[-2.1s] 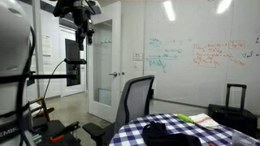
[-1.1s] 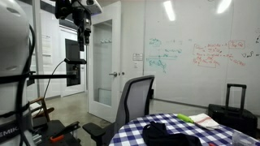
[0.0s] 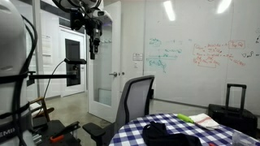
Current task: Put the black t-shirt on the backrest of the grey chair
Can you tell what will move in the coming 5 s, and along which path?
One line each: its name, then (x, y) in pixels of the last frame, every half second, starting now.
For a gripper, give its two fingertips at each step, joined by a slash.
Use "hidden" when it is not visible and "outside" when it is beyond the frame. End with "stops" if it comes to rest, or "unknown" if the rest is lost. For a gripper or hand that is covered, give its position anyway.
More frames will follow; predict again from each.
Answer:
gripper: (97, 54)/(94, 59) (103, 52)/(103, 56) (121, 68)/(119, 71) (135, 72)/(134, 74) (141, 77)/(143, 78) (140, 78)/(143, 79) (144, 83)/(151, 84) (147, 92)/(156, 93) (145, 102)/(154, 102) (149, 108)/(158, 109) (151, 111)/(160, 112)

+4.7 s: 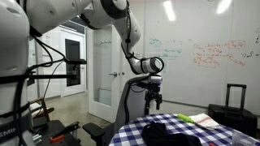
black t-shirt: (169, 137) (169, 137) (169, 137) (169, 137) (169, 137) (169, 136) (169, 134) (170, 123) (168, 109) (163, 93) (156, 78)
gripper: (149, 109)/(158, 110) (152, 112)/(161, 114) (152, 116)/(161, 118) (149, 126)/(157, 129) (148, 132)/(155, 134) (152, 130)/(154, 131) (160, 119)/(160, 119) (165, 98)/(165, 98) (169, 76)/(169, 76) (164, 58)/(164, 58) (154, 44)/(154, 44)

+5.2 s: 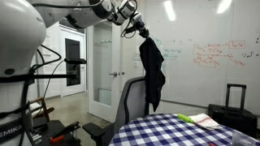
black t-shirt: (153, 72) (148, 78) (145, 82) (146, 85) (146, 86) (147, 87) (147, 87) (149, 91) stops
gripper: (150, 41)/(150, 41) (138, 50)/(139, 50) (133, 63)/(133, 63) (128, 70)/(129, 71) (127, 69)/(128, 72) (127, 64)/(129, 69) (128, 63)/(130, 67) (123, 65)/(123, 67) (130, 61)/(128, 64) (142, 59)/(137, 63) (155, 58)/(149, 63)

